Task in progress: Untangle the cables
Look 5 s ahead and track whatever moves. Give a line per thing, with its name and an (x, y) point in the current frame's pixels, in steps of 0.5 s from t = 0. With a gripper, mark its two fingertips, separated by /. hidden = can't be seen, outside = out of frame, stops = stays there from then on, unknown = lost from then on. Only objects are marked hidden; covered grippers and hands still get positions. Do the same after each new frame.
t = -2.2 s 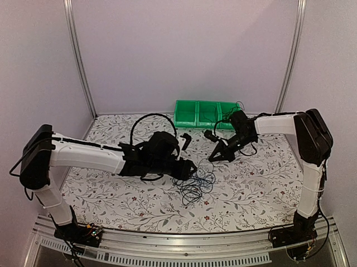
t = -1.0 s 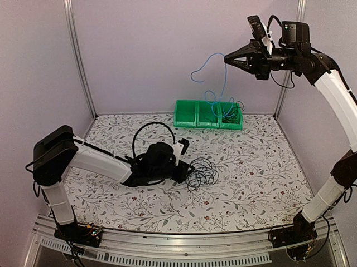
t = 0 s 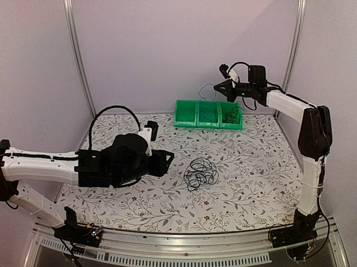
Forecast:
light blue cable: (208, 105) (208, 110) (207, 114) (207, 117) stops
dark navy cable: (201, 172) (201, 172) (201, 172) (201, 172) (201, 172) (201, 172) (203, 171) (204, 166) (208, 150) (215, 130) (224, 111)
dark blue cable: (200, 175) (200, 175) (200, 175) (200, 175) (200, 175) (200, 175) (203, 174) (203, 172) (205, 165) (209, 156) (203, 160)
robot's left gripper: (164, 155)/(174, 156) (168, 166)/(179, 168) (178, 169)/(190, 173) (178, 169)/(190, 173) (177, 166)/(191, 170) (176, 162)/(187, 164) (191, 165)/(193, 165) (210, 127)/(210, 127) (216, 90)/(216, 90) (213, 66)/(213, 66) (185, 106)/(185, 106)
robot's right gripper: (215, 88)/(215, 88) (214, 94)/(214, 94) (215, 101)/(215, 101) (213, 112)/(213, 111) (216, 115)/(220, 109) (222, 134)/(224, 129) (224, 142)/(225, 137) (211, 149)/(211, 139) (209, 148)/(209, 147) (223, 147)/(223, 147) (243, 87)/(243, 86)

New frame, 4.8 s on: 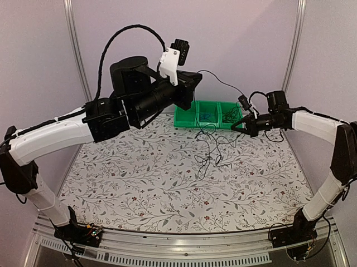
dark navy cable: (218, 125) (230, 97) (264, 80) (300, 74) (241, 106) (232, 111) (229, 118) (230, 117) (221, 116) (215, 115) (216, 114)
dark blue cable: (210, 154) (199, 164) (202, 164) (207, 166) stops
robot's left gripper: (200, 77)/(200, 77) (180, 115)/(187, 117) (197, 152)/(201, 153) (181, 154)/(186, 155) (192, 100)/(205, 102) (224, 94)/(234, 101) (240, 96)/(248, 103) (244, 101)/(244, 101) (234, 71)/(234, 71) (233, 81)/(233, 81) (233, 74)/(233, 74)
robot's right gripper: (231, 128)/(231, 128) (246, 76)/(246, 76) (267, 17)/(267, 17) (276, 7)/(276, 7) (251, 59)/(251, 59) (238, 70)/(238, 70) (236, 73)/(236, 73) (237, 72)/(237, 72) (237, 108)/(239, 102) (238, 111)/(238, 103) (236, 110)/(236, 101)

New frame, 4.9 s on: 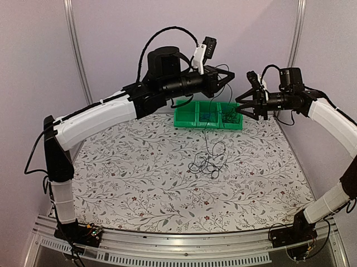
dark navy cable: (216, 115) (212, 113) (216, 112) (215, 111) (212, 101) (202, 85) (189, 88) (178, 96) (175, 94) (172, 92) (180, 86)
robot's left gripper: (233, 76)/(233, 76) (234, 73)/(234, 73) (234, 70)/(234, 70) (235, 67)/(235, 67) (233, 61)/(233, 61) (197, 7)/(197, 7) (194, 18)/(194, 18) (191, 35)/(191, 35) (176, 37)/(176, 37) (172, 42)/(172, 42) (186, 23)/(186, 23)
robot's right gripper: (236, 110)/(236, 101) (230, 114)/(231, 104) (228, 111)/(229, 103) (229, 111)/(230, 101) (228, 112)/(228, 112) (239, 146)/(239, 145) (235, 143)/(237, 142) (233, 142)/(235, 141) (233, 145)/(235, 144) (232, 127)/(234, 125) (226, 115)/(231, 113)

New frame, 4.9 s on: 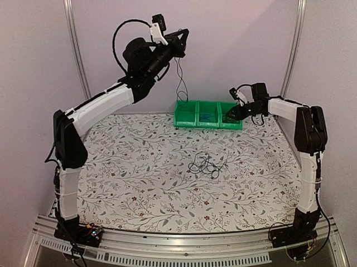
light blue cable: (207, 117) (205, 117) (204, 120) (205, 125) stops
dark navy cable: (182, 85) (170, 92) (175, 73) (188, 108) (184, 93) (181, 103) (182, 113) (182, 120) (182, 126) stops
green three-compartment bin: (208, 115) (207, 115) (204, 119) (206, 123) stops
robot's left gripper: (187, 32)/(187, 32) outside (186, 3)/(186, 3) (197, 36)/(197, 36) (193, 38)/(193, 38) (182, 35)/(182, 35) (188, 58)/(188, 58) (184, 81)/(184, 81) (185, 104)/(185, 104) (187, 114)/(187, 114) (174, 103)/(183, 99)
robot's right gripper: (227, 115)/(232, 113) (218, 119)/(224, 117) (217, 123)/(221, 122) (218, 128)/(226, 126) (221, 120)/(229, 118) (222, 127)/(229, 126) (223, 131)/(230, 129) (224, 132)/(230, 130) (224, 133)/(230, 131) (223, 133)/(229, 132) (222, 130)/(227, 128)

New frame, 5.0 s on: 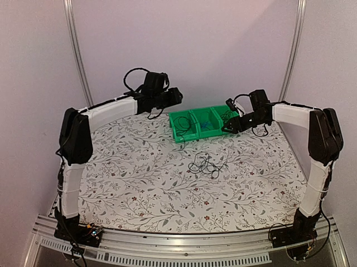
robot's left gripper: (172, 100)/(182, 97) (178, 130)/(187, 131) (183, 142)/(190, 142) (184, 144)/(185, 144) (182, 141)/(188, 141) (183, 145)/(187, 145) (187, 138)/(187, 138) (183, 112)/(183, 112) (179, 121)/(185, 120) (177, 110)/(186, 109) (169, 113)/(178, 111)
robot's right gripper: (222, 130)/(227, 128) (223, 131)/(228, 129) (224, 133)/(229, 131) (224, 133)/(229, 131) (224, 133)/(229, 131) (224, 133)/(229, 131) (224, 133)/(229, 132) (224, 134)/(229, 133) (230, 157)/(234, 154) (234, 160)/(237, 153) (226, 164)/(226, 160)

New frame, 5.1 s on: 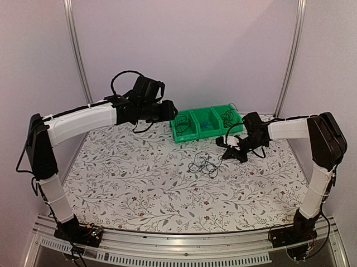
dark blue cable: (205, 165) (206, 152) (208, 141) (210, 130) (206, 121) (196, 109) (191, 98) (202, 102) (203, 100) (202, 99) (199, 94)
robot's left gripper: (167, 115)/(177, 113) (190, 121)/(201, 126) (222, 119)/(226, 122) (206, 143)/(206, 143) (208, 131)/(208, 131) (218, 76)/(218, 76) (223, 61)/(223, 61) (220, 50)/(220, 50) (220, 48)/(220, 48) (221, 45)/(221, 45) (221, 44)/(221, 44)
robot's right gripper: (223, 158)/(223, 158) (225, 104)/(225, 104) (227, 79)/(227, 79) (247, 39)/(247, 39) (261, 20)/(261, 20) (243, 104)/(248, 101) (235, 132)/(237, 125) (220, 130)/(220, 124) (211, 120)/(212, 115) (205, 123)/(205, 118) (201, 118)/(202, 114)

